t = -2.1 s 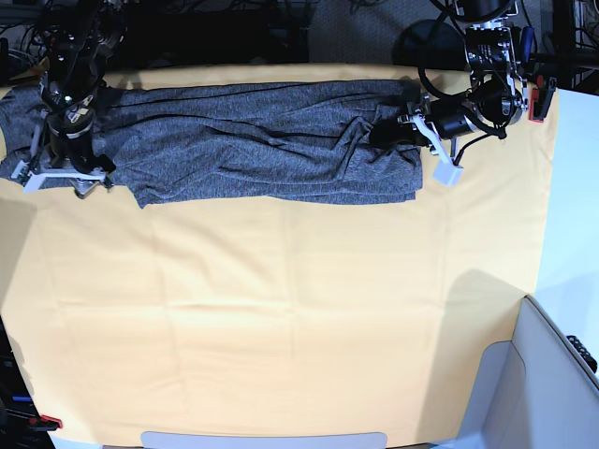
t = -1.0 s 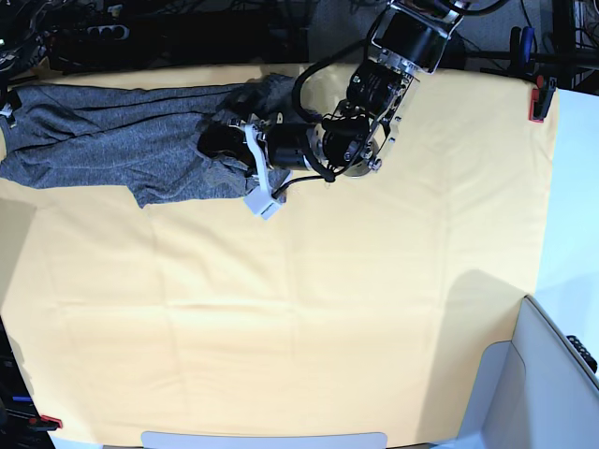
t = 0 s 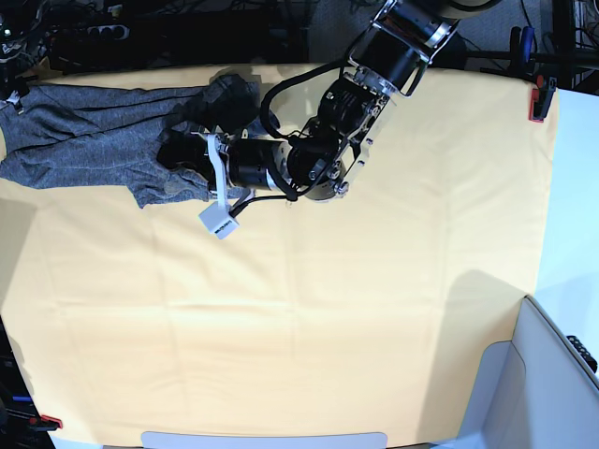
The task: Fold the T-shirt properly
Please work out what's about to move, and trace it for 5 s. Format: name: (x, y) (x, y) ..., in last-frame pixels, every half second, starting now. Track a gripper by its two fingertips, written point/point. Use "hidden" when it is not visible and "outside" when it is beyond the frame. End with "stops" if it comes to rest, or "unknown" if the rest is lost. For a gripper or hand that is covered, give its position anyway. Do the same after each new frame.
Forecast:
robot's left gripper: (164, 157)/(163, 155) (159, 163)/(153, 156) (159, 154)/(149, 142) (271, 152)/(270, 152) (280, 152)/(280, 152) (220, 129)/(220, 128) (278, 183)/(277, 183) (280, 150)/(280, 150) (255, 140)/(254, 140) (221, 121)/(221, 120) (180, 90)/(180, 90)
robot's right gripper: (7, 105)/outside (13, 98)/(1, 70) (20, 99)/(9, 72) (33, 97)/(22, 70) (46, 102)/(34, 76) (46, 102)/(34, 76) (50, 95)/(38, 70) (54, 102)/(42, 77) (49, 102)/(36, 77) stops

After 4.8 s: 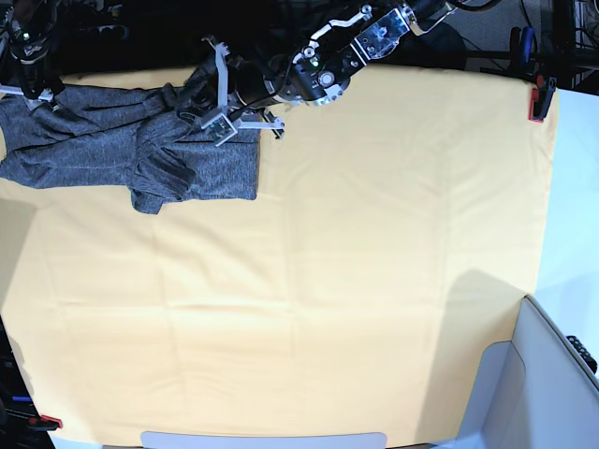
robot's left gripper: (199, 98)/(198, 98) (221, 152)/(221, 151) (230, 147)/(229, 146) (204, 163)/(204, 162) (171, 162)/(171, 161) (149, 166)/(149, 165) (102, 184)/(102, 184) (260, 159)/(256, 156) (217, 123)/(216, 122) (164, 110)/(164, 109) (150, 131)/(149, 130)
robot's right gripper: (47, 103)/(33, 78) (47, 103)/(33, 77) (47, 106)/(34, 80) (48, 105)/(34, 79) (48, 105)/(35, 79) (55, 101)/(42, 75) (63, 106)/(48, 81) (35, 130)/(20, 106) (38, 125)/(22, 101) (46, 114)/(31, 89) (44, 116)/(29, 92)

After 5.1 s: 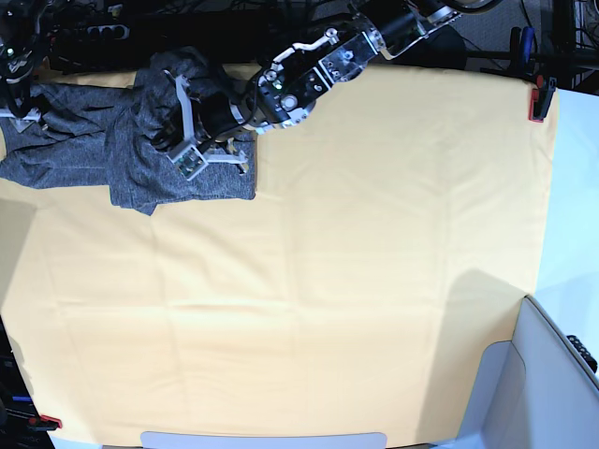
grey T-shirt: (139, 134) (139, 134) (139, 134) (139, 134) (139, 134) (139, 134) (140, 134) (141, 134) (146, 133) (156, 132) (175, 133)
robot's left gripper: (163, 145)/(160, 141) (188, 140)/(176, 123) (223, 147)/(210, 131) (222, 148)/(208, 132) (223, 149)/(209, 134) (229, 148)/(216, 133) (236, 142)/(223, 127) (235, 146)/(222, 131) (235, 145)/(222, 131) (238, 146)/(225, 131) (322, 200)/(305, 189)
robot's right gripper: (30, 130)/(13, 106) (11, 171)/outside (3, 162)/outside (42, 168)/(10, 151) (33, 148)/(2, 145) (29, 154)/(3, 144) (46, 169)/(25, 156) (64, 157)/(41, 148) (54, 146)/(52, 145) (55, 149)/(53, 148) (127, 172)/(124, 172)

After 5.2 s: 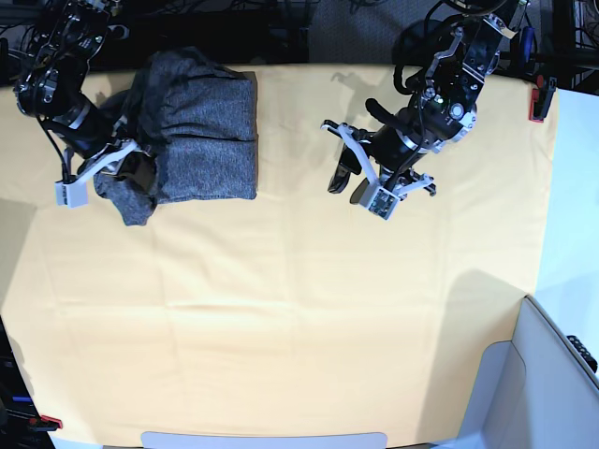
grey T-shirt: (183, 134) (197, 137) (201, 137) (203, 138) (206, 139) (207, 138) (208, 138) (210, 137) (212, 136) (212, 136) (219, 133)
robot's left gripper: (346, 195)/(329, 185) (380, 195)/(362, 187) stops
robot's right gripper: (156, 180)/(154, 180) (240, 171)/(236, 171) (270, 160)/(241, 167) (232, 202)/(202, 207) (160, 171)/(159, 171) (165, 168)/(164, 167) (208, 158)/(207, 158) (245, 140)/(244, 141) (241, 120)/(241, 120) (214, 155)/(213, 155) (234, 128)/(233, 128)

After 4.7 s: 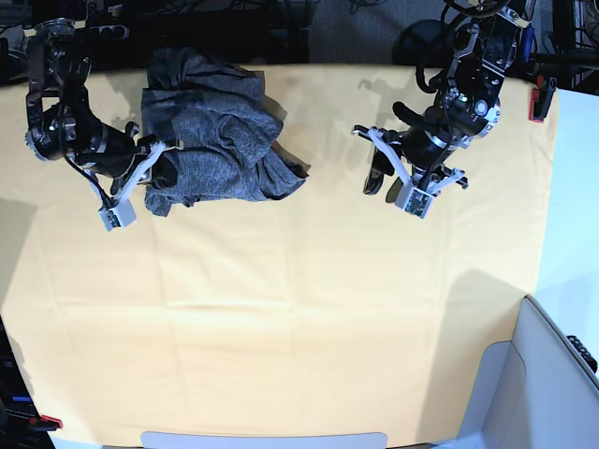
grey T-shirt: (212, 136) (223, 132) stops
robot's left gripper: (382, 194)/(364, 186) (381, 194)/(364, 186) (381, 194)/(363, 186) (381, 194)/(364, 186) (380, 194)/(363, 186) (378, 160)/(358, 151) (373, 143)/(353, 134) (343, 101)/(323, 91) (302, 102)/(283, 92) (308, 99)/(291, 94) (289, 92)/(273, 88)
robot's right gripper: (181, 169)/(181, 169) (253, 111)/(252, 111) (222, 120)/(221, 120) (234, 101)/(233, 101) (216, 155)/(203, 159) (147, 183)/(122, 178) (164, 192)/(142, 178) (182, 189)/(158, 178) (180, 182)/(166, 177) (186, 182)/(173, 177) (186, 182)/(173, 177)

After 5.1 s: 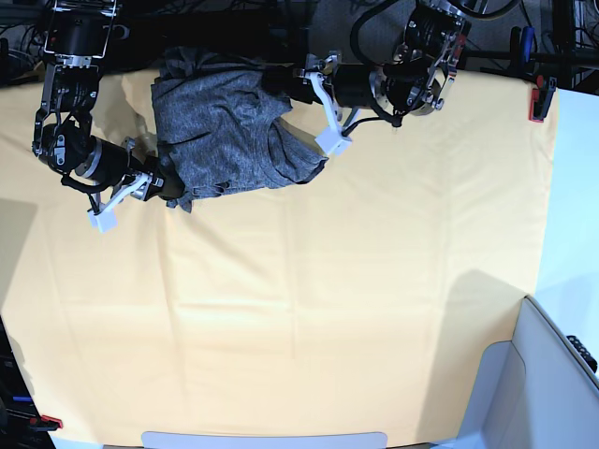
grey T-shirt: (226, 129) (225, 129) (225, 129) (227, 132) (241, 149) (244, 163) (244, 167) (246, 171) (253, 183) (252, 185) (259, 191)
robot's left gripper: (281, 87)/(265, 81) (269, 90)/(254, 82) (260, 94)/(246, 87) (273, 97)/(269, 95) (311, 161)/(306, 160) (276, 184)/(271, 182) (270, 198)/(265, 196) (287, 210)/(282, 208) (303, 225)/(298, 223) (307, 237)/(292, 230) (321, 247)/(306, 239)
robot's right gripper: (186, 182)/(173, 177) (186, 182)/(172, 177) (185, 183)/(172, 178) (178, 179)/(176, 178) (174, 154)/(172, 153) (196, 130)/(194, 129) (220, 115)/(218, 115) (221, 115)/(219, 115) (213, 117)/(211, 117) (219, 114)/(205, 114) (220, 125)/(197, 127)

